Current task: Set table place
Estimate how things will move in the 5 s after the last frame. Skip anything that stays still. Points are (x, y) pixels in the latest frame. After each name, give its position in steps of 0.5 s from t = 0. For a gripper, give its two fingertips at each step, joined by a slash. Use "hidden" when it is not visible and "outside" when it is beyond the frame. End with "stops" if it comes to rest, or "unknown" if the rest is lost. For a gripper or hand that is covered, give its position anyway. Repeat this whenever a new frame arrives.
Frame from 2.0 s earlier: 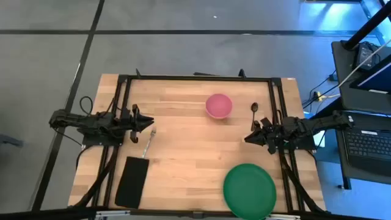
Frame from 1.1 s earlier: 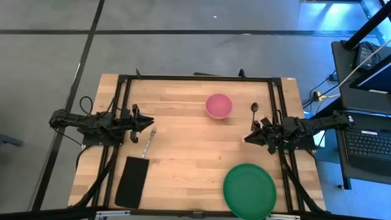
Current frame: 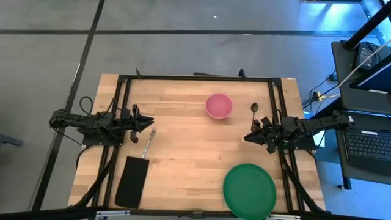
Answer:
robot's left gripper: (154, 120)/(154, 122) (152, 114)/(153, 116) (139, 103)/(138, 105) (129, 95)/(129, 96) (126, 89)/(126, 91) (120, 83)/(120, 88) stops
robot's right gripper: (244, 140)/(244, 139) (244, 120)/(244, 119) (305, 98)/(303, 96) (261, 112)/(260, 110) (243, 148)/(242, 147) (233, 162)/(233, 161) (231, 160)/(231, 158) (233, 157)/(233, 154) (250, 162)/(249, 156) (248, 164)/(248, 159) (247, 165)/(247, 161)

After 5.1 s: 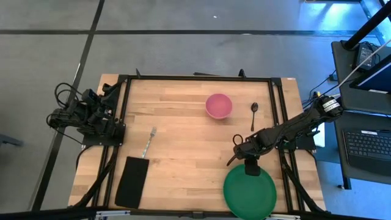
green plate: (249, 191) (244, 192) (239, 192) (234, 193) (199, 155) (194, 145) stops
robot's right gripper: (247, 166)/(247, 161) (244, 167)/(244, 162) (244, 167)/(244, 163) (237, 167)/(237, 167) (209, 132)/(209, 132) (211, 130)/(211, 130) (211, 133)/(211, 133) stops

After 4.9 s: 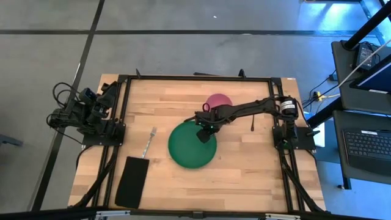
pink bowl: (219, 106) (219, 106) (219, 106) (219, 106) (219, 106) (219, 106) (217, 106) (210, 113) (199, 129) (194, 139) (191, 142)
robot's right gripper: (208, 133)/(211, 131) (208, 127)/(210, 124) (208, 114)/(210, 111) (208, 114)/(210, 111) (208, 112)/(211, 109) (208, 114)/(210, 111) (208, 117)/(210, 115) (203, 129)/(203, 129) (199, 157)/(199, 157) (196, 155)/(196, 155) (193, 157)/(193, 157)

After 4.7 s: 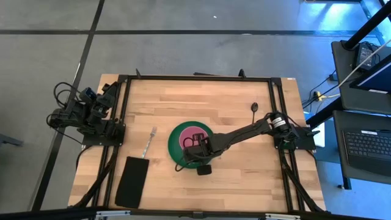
robot's left gripper: (118, 83)/(116, 86) (118, 83)/(116, 87) (118, 83)/(116, 87) (133, 99)/(130, 103) (150, 104)/(151, 107) (154, 132)/(158, 135) (147, 137)/(152, 140) (147, 139)/(152, 142) (148, 141)/(152, 143) (150, 144)/(150, 144) (158, 141)/(158, 141)
robot's right gripper: (196, 156)/(196, 156) (193, 159)/(193, 157) (191, 159)/(191, 154) (191, 146)/(191, 140) (199, 129)/(199, 123) stops

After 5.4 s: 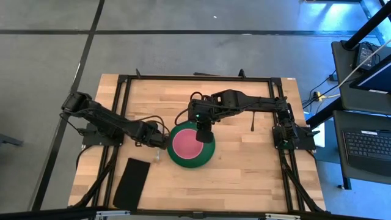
robot's left gripper: (160, 143)/(160, 143) (161, 145)/(163, 144) (161, 144)/(166, 143) (161, 141)/(165, 141) (162, 137)/(166, 137) (163, 132)/(166, 133) stops
robot's right gripper: (197, 126)/(198, 121) (197, 126)/(198, 121) (205, 125)/(206, 120) (212, 105)/(214, 102) (248, 110)/(251, 109) (248, 126)/(251, 125) (252, 121)/(255, 121) (254, 115)/(257, 115) (254, 117)/(257, 117) stops

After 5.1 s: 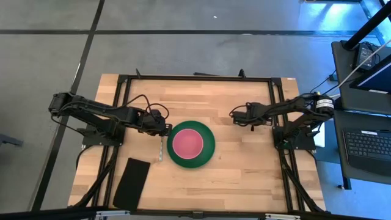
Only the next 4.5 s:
black spoon: (254, 116) (253, 116) (252, 116) (243, 111) (229, 120) (214, 133) (199, 146) (197, 149) (192, 149) (192, 149)
robot's left gripper: (163, 132)/(166, 132) (163, 132)/(166, 132) (163, 132)/(166, 132) (163, 132)/(166, 132) (163, 132)/(166, 132) (163, 123)/(167, 123) (156, 107)/(158, 108) (156, 107)/(159, 108) (156, 108)/(159, 108) (161, 104)/(162, 106)
robot's right gripper: (252, 118)/(256, 118) (254, 116)/(257, 117) (254, 116)/(254, 117) (248, 110)/(248, 110) (217, 116)/(217, 116) (204, 133)/(204, 133) (198, 147)/(198, 147) (196, 150)/(197, 149) (191, 147)/(192, 145) (184, 126)/(184, 125)

